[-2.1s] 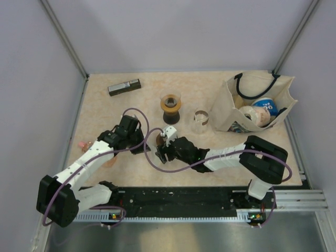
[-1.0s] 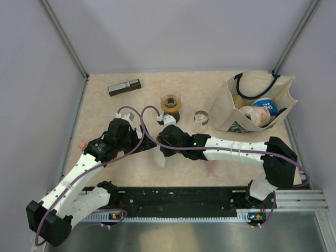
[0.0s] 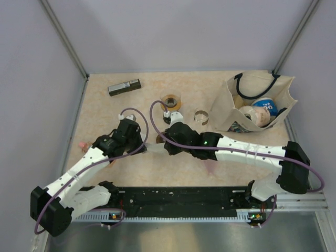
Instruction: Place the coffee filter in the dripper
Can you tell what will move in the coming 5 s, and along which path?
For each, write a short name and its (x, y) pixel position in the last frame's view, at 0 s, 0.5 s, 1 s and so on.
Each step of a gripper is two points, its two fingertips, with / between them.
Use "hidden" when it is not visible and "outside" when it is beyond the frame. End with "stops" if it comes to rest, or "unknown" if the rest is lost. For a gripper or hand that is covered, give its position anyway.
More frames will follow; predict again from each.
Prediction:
white paper coffee filter: (156, 148) (159, 149) (162, 127) (168, 104) (171, 94) stops
robot's left gripper: (144, 149)/(145, 149) (143, 149)/(151, 148) (145, 143)/(160, 140) (137, 137)/(153, 134) (135, 137)/(152, 133) (135, 137)/(151, 132) (134, 138)/(151, 133) (132, 139)/(149, 133) (128, 141)/(145, 135) stops
robot's right gripper: (165, 146)/(165, 146) (169, 146)/(170, 146) (170, 122)/(170, 122) (178, 98)/(178, 98) (180, 96)/(180, 96) (177, 96)/(177, 96) (175, 91)/(181, 91) (176, 83)/(179, 82) (170, 89)/(173, 88) (168, 97)/(170, 96) (167, 101)/(169, 100)

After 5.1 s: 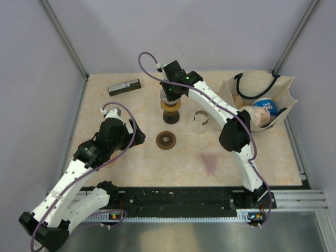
robot's left gripper: (127, 141)/(144, 135) (127, 141)/(144, 135) (127, 141)/(144, 135) (126, 141)/(144, 135) (126, 141)/(143, 135) (125, 143)/(142, 137) (134, 147)/(151, 141) (149, 142)/(163, 138) (156, 141)/(164, 138) (158, 140)/(163, 138) (161, 139)/(161, 139)
robot's right gripper: (167, 101)/(169, 100) (166, 101)/(169, 100) (168, 99)/(169, 98) (166, 97)/(168, 96) (165, 83)/(175, 78) (201, 111)/(220, 103) (211, 133)/(230, 130) (218, 134)/(237, 132) (218, 135)/(238, 134) stops

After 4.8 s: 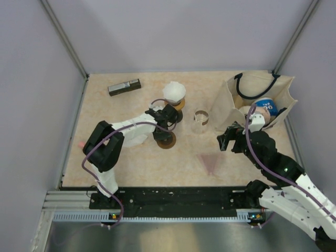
dark wooden ring holder: (166, 140) (164, 141) (170, 142) (177, 151) (178, 156) (177, 158) (181, 146) (199, 117) (201, 110) stops
robot's left gripper: (160, 139)/(162, 139) (157, 141)/(157, 141) (162, 140)/(162, 140) (175, 147)/(175, 147) (178, 151)/(178, 151) (178, 149)/(178, 152) (146, 121)/(163, 126) (124, 124)/(143, 121) (127, 127)/(146, 123) stops
robot's right gripper: (218, 136)/(237, 135) (218, 136)/(237, 135) (206, 140)/(222, 132) (193, 159)/(194, 136) (187, 159)/(182, 145) (183, 154)/(183, 154) (188, 145)/(188, 145) (206, 115)/(207, 115) (207, 109)/(207, 109) stops

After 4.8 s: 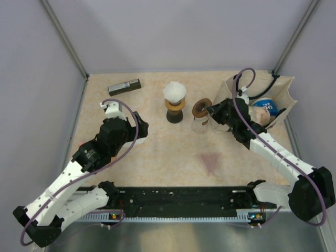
robot's left gripper: (128, 128)/(147, 124) (129, 128)/(148, 124) (129, 128)/(148, 124) (129, 128)/(148, 124) (129, 128)/(147, 124) (125, 131)/(144, 126) (119, 140)/(138, 134) (122, 143)/(141, 138) (125, 145)/(144, 140) stops
robot's right gripper: (208, 109)/(208, 109) (207, 108)/(207, 109) (206, 109)/(207, 110) (206, 108)/(212, 112) (209, 106)/(220, 113) (206, 99)/(224, 104) (203, 123)/(224, 126) (220, 144)/(239, 152) (216, 147)/(227, 155) (218, 152)/(222, 154) (221, 153)/(221, 153)

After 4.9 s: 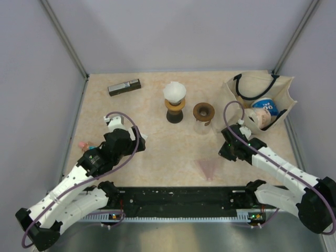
translucent pink cone dripper: (207, 168) (203, 169) (202, 169) (203, 169) (203, 169) (204, 169) (205, 169) (205, 170) (204, 171) (202, 167) (200, 142)
robot's left gripper: (125, 145)/(144, 140) (126, 145)/(144, 141) (138, 147)/(155, 145) (138, 149)/(155, 147) (135, 149)/(153, 146) (132, 149)/(149, 146) (132, 149)/(150, 146) (132, 149)/(150, 147) (131, 149)/(149, 146) stops
robot's right gripper: (221, 153)/(221, 154) (218, 146)/(219, 147) (204, 145)/(216, 147) (205, 155)/(216, 156) (208, 157)/(213, 157) (208, 156)/(213, 156) (210, 158)/(216, 158) (213, 164)/(217, 164) (213, 165)/(216, 165) (212, 159)/(213, 159) (210, 136)/(210, 136)

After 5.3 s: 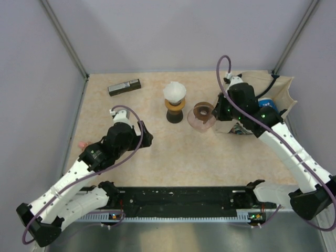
dark wooden ring holder: (204, 111) (204, 111) (204, 111) (203, 111) (203, 111) (203, 115) (202, 118) stops
clear glass beaker: (202, 120) (202, 120) (202, 120) (202, 120) (201, 120) (201, 123) (200, 127) stops
translucent pink cone dripper: (202, 118) (203, 110) (204, 101) (204, 100) (203, 101) (204, 107) (202, 111) (201, 114) stops
robot's left gripper: (134, 139)/(152, 136) (140, 131)/(158, 127) (146, 126)/(164, 123) (150, 123)/(168, 120) (160, 114)/(177, 110) (165, 112)/(183, 108) (176, 114)/(191, 112) (186, 113)/(194, 111) (191, 113)/(191, 113) stops
robot's right gripper: (213, 112)/(214, 112) (219, 89)/(219, 89) (215, 96)/(216, 96) (215, 95)/(216, 95) (215, 97)/(215, 97) (215, 103)/(215, 103) (214, 107)/(214, 107) (212, 108)/(212, 108) stops

